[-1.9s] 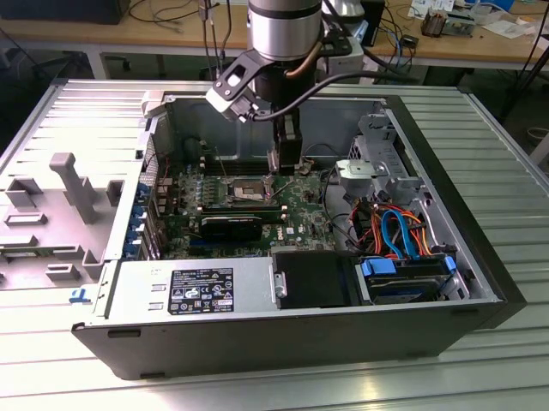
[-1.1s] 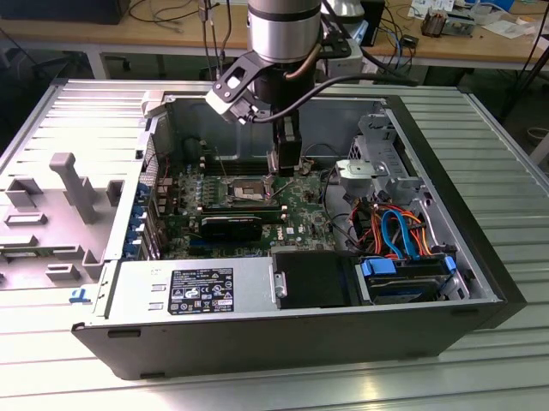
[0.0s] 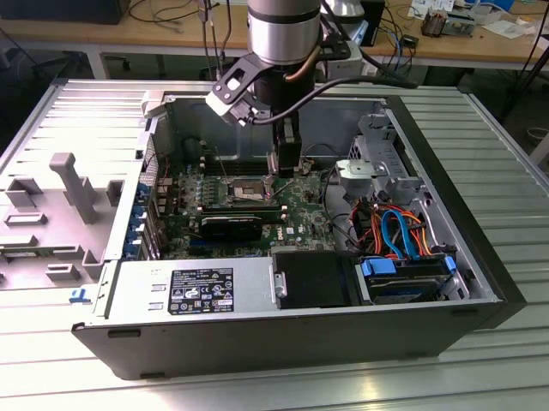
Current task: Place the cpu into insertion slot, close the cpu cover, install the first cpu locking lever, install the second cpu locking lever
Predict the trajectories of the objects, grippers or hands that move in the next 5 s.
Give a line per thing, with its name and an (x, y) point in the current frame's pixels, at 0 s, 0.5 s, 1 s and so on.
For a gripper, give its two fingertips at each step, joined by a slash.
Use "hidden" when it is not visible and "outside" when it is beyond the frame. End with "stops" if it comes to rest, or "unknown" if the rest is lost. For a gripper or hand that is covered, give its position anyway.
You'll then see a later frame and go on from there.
gripper: (285, 175)/(282, 155) (285, 176)/(282, 156) (285, 176)/(282, 156) (278, 178)/(275, 158) stops

